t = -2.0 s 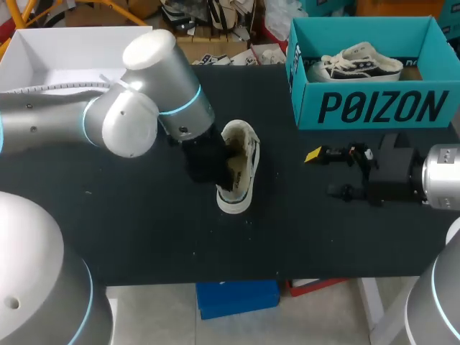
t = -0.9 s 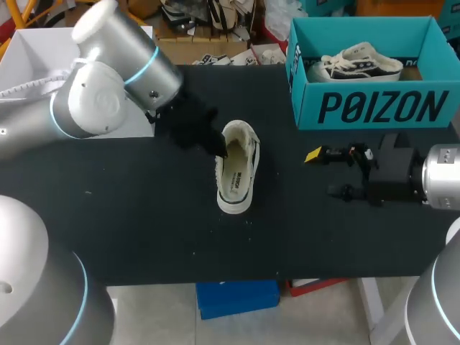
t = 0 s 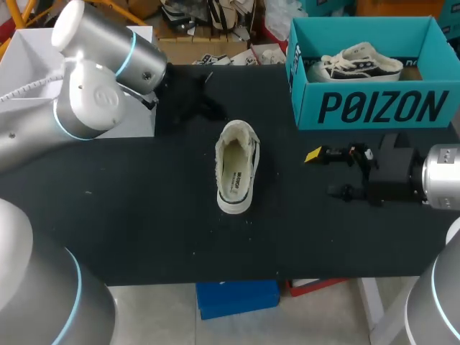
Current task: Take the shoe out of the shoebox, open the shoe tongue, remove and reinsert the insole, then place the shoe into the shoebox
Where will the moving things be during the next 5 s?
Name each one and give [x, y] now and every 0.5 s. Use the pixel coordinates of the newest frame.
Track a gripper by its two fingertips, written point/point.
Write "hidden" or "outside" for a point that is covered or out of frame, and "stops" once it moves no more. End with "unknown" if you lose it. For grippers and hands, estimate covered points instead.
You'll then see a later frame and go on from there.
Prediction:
robot's left gripper: [228, 117]/[228, 117] [240, 136]/[240, 136] [231, 157]/[231, 157] [221, 139]/[221, 139] [203, 136]/[198, 140] [197, 132]/[175, 154] [200, 130]/[172, 157] [208, 133]/[178, 156] [222, 141]/[190, 151] [221, 150]/[203, 155] [225, 158]/[208, 161]

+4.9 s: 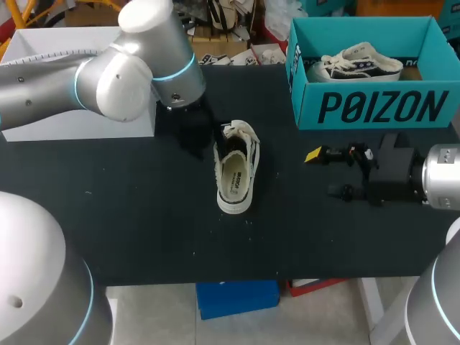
black and white canvas sneaker: [237, 167] [237, 167] [236, 166] [236, 154] [235, 129] [214, 87] [160, 62] [106, 54] [75, 55] [69, 59] [74, 70]
robot's left gripper: [224, 156]/[207, 159] [226, 163]/[210, 166] [222, 164]/[221, 164] [224, 153]/[223, 154] [220, 129]/[219, 129] [203, 90]/[202, 91] [152, 67]/[152, 68] [101, 61]/[100, 62] [67, 67]/[66, 68] [63, 61]/[63, 62] [68, 74]/[68, 75]

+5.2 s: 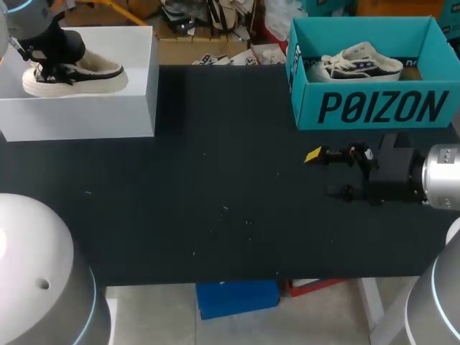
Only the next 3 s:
black and white canvas sneaker: [75, 75] [78, 82] [80, 90] [82, 98] [83, 109] stops
robot's left gripper: [71, 82]/[70, 83] [77, 100]/[77, 101] [80, 104]/[80, 105] [80, 102]/[79, 105] [78, 90]/[75, 102] [77, 76]/[74, 88] [93, 65]/[89, 80]

